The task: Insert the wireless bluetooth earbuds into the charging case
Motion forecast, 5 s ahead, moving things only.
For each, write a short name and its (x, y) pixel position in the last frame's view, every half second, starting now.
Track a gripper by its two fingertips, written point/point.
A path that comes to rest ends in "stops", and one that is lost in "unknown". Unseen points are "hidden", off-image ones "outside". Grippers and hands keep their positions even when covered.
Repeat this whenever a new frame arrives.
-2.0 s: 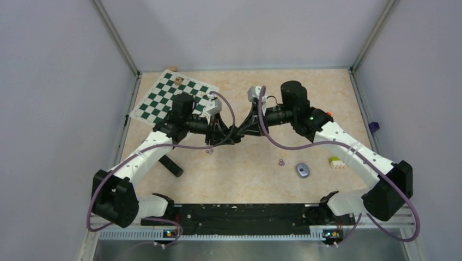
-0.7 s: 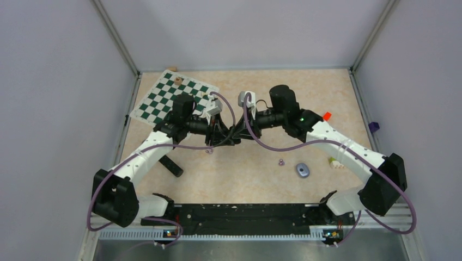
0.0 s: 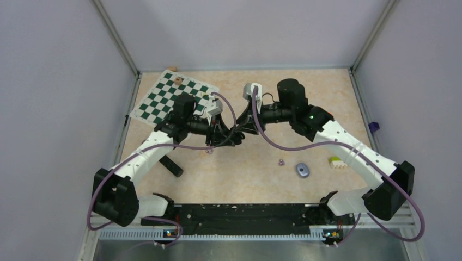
black earbud charging case: (238, 136) (238, 136) (238, 136) (238, 136) (238, 136) (238, 137) (237, 139) (237, 134) (241, 120) (234, 110) (229, 107)
robot's left gripper: (236, 139)/(236, 144) (236, 139)/(236, 144) (236, 139)/(236, 144) (236, 139)/(236, 143) (236, 139)/(236, 144) (236, 139)/(236, 144) (236, 140)/(236, 145) (236, 135)/(236, 139) (240, 118)/(242, 121) (233, 114)/(236, 114) (229, 111)/(233, 110)
robot's right gripper: (234, 128)/(235, 123) (235, 129)/(237, 119) (233, 135)/(236, 119) (233, 133)/(237, 117) (239, 127)/(244, 111) (239, 130)/(244, 115) (240, 135)/(243, 119) (257, 105)/(273, 89) (274, 90)/(294, 78) stops

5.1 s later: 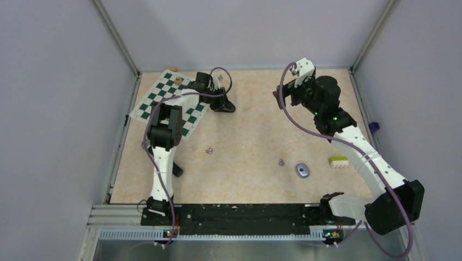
lavender earbud charging case: (302, 170) (302, 170) (302, 170) (302, 170) (302, 170) hidden hidden hidden (259, 135) stops
robot's left gripper: (229, 111)/(233, 110) (226, 111)/(238, 107) (221, 113)/(234, 110) (210, 104)/(224, 111) (198, 116)/(212, 128) stops
robot's right gripper: (274, 91)/(295, 79) (275, 91)/(296, 79) (290, 86)/(311, 76) (296, 145)/(312, 132) (295, 170)/(305, 156) (300, 174)/(307, 163) (297, 157)/(303, 148) (264, 130)/(270, 122) (254, 141)/(261, 132) (252, 139)/(261, 128) (271, 100)/(286, 94)

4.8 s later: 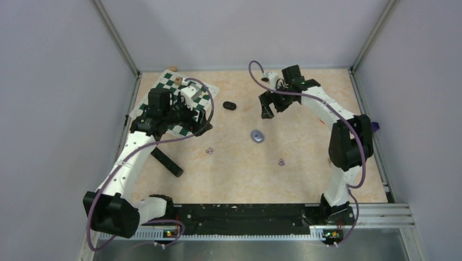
lavender earbud charging case: (257, 136) (257, 136) (257, 136) (257, 136) (257, 136) (257, 136) (256, 136) (254, 138) (249, 142) stops
robot's left gripper: (198, 114)/(212, 126) (199, 114)/(212, 126) (199, 114)/(213, 126) (200, 116)/(214, 127) (201, 117)/(214, 128) (201, 117)/(214, 128) (201, 117)/(214, 128) (202, 117)/(215, 128) (202, 118)/(215, 128) (209, 123)/(220, 132) (218, 125)/(228, 135)
robot's right gripper: (262, 117)/(275, 108) (276, 95)/(293, 90) (274, 105)/(290, 101) (268, 117)/(279, 117) (260, 129)/(268, 127) (258, 134)/(265, 132) (257, 135)/(263, 133) (254, 137)/(259, 134) (250, 139)/(253, 138) (249, 137)/(251, 136) (253, 139)/(259, 138)

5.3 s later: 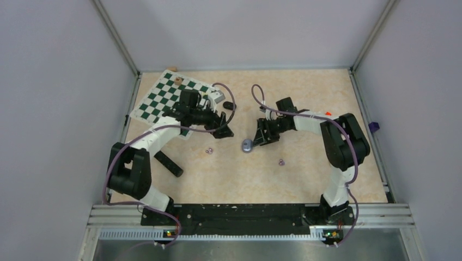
lavender earbud charging case: (248, 146) (248, 146) (247, 146) (246, 146) (247, 147) (247, 148) (248, 143) (252, 131) (253, 130) (251, 135) (251, 138)
robot's left gripper: (225, 125)/(234, 134) (239, 137)/(246, 144) (242, 143)/(249, 147) (242, 146)/(250, 148) (242, 146)/(250, 149) (244, 148)/(251, 151) (241, 145)/(248, 148) (242, 137)/(242, 149) (244, 136)/(243, 150) (249, 138)/(248, 149) (249, 139)/(249, 146)
robot's right gripper: (252, 145)/(259, 144) (249, 143)/(256, 143) (246, 145)/(252, 146) (246, 146)/(250, 146) (246, 146)/(250, 147) (245, 147)/(248, 147) (247, 142)/(249, 142) (252, 129)/(253, 127) (252, 132)/(252, 128) (250, 137)/(251, 133) (250, 139)/(250, 135)

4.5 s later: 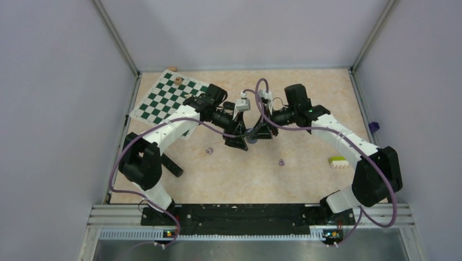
lavender earbud charging case: (251, 136) (251, 138) (251, 140) (251, 141) (251, 142) (251, 141) (251, 140) (251, 138) (248, 133) (239, 124) (230, 122)
robot's left gripper: (249, 138)/(248, 149) (249, 139)/(249, 146) (249, 140)/(249, 146) (249, 142)/(249, 146) (250, 142)/(250, 146) (250, 142)/(250, 146) (250, 140)/(250, 143) (248, 137)/(248, 141) (249, 137)/(248, 141) (239, 127)/(239, 131) (226, 123)/(227, 127)
robot's right gripper: (250, 137)/(250, 133) (250, 139)/(250, 135) (249, 142)/(249, 139) (249, 144)/(249, 137) (252, 141)/(254, 129) (252, 140)/(254, 126) (251, 141)/(253, 127) (255, 136)/(258, 123) (260, 131)/(264, 116) (274, 138)/(279, 124) (289, 165)/(292, 152)

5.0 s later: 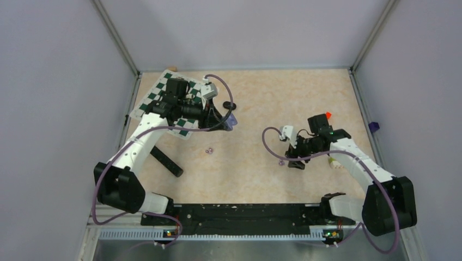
small purple earbud: (282, 162) (282, 162) hidden hidden hidden hidden (282, 144) stops
robot's right gripper: (289, 165)/(292, 153) (285, 165)/(289, 150) (282, 165)/(286, 150) (281, 153)/(286, 138) (288, 146)/(293, 131) (294, 134)/(302, 125) (288, 146)/(294, 144) (285, 147)/(289, 146) (286, 146)/(289, 146) (284, 146)/(287, 146) (281, 145)/(284, 145)

